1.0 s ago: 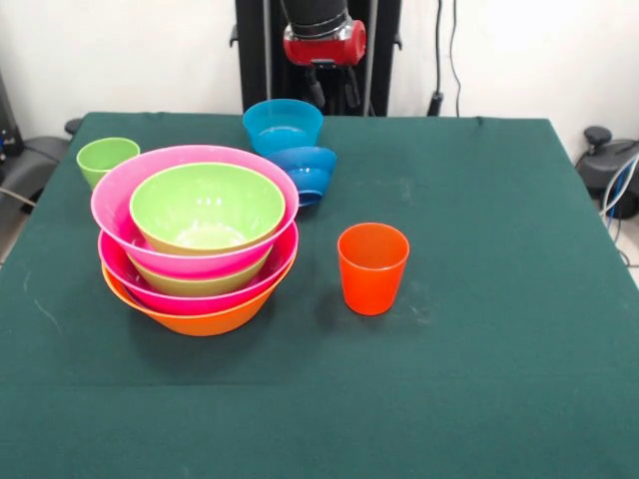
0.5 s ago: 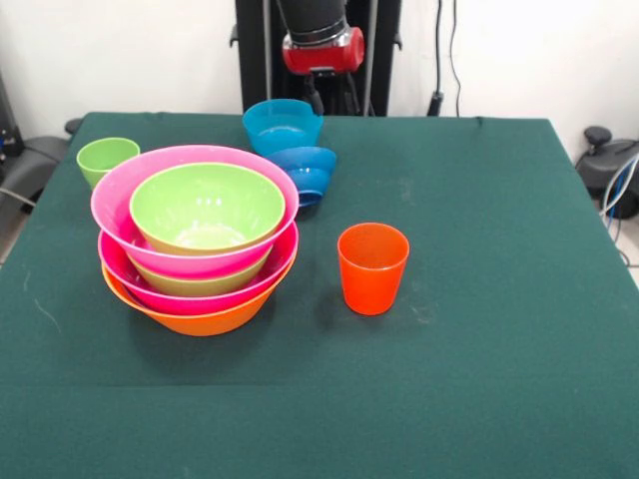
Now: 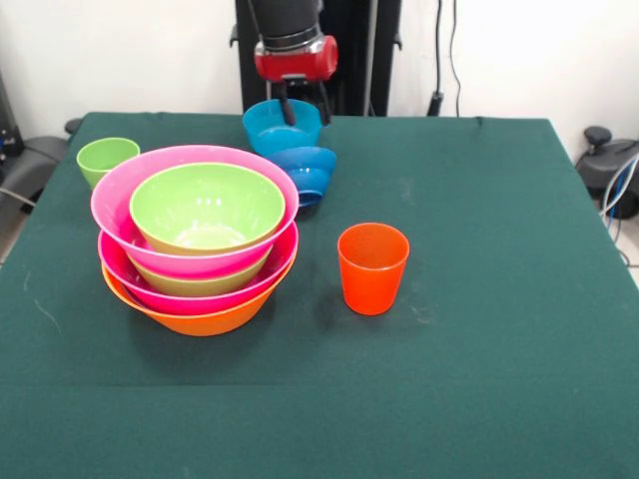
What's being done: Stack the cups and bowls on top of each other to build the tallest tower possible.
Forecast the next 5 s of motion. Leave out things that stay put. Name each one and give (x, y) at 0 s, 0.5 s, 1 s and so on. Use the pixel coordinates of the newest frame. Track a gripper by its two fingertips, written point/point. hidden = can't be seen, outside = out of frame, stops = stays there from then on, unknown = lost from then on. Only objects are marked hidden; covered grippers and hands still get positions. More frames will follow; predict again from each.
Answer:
gripper: (321, 124)/(295, 124) (288, 139)/(262, 138) (297, 149)/(272, 149) (328, 150)/(302, 151) (334, 132)/(307, 133) (307, 108)/(278, 107) (302, 101)/(272, 101) (307, 102)/(277, 102) (330, 115)/(301, 116) (359, 125)/(331, 128) (370, 139)/(346, 141)

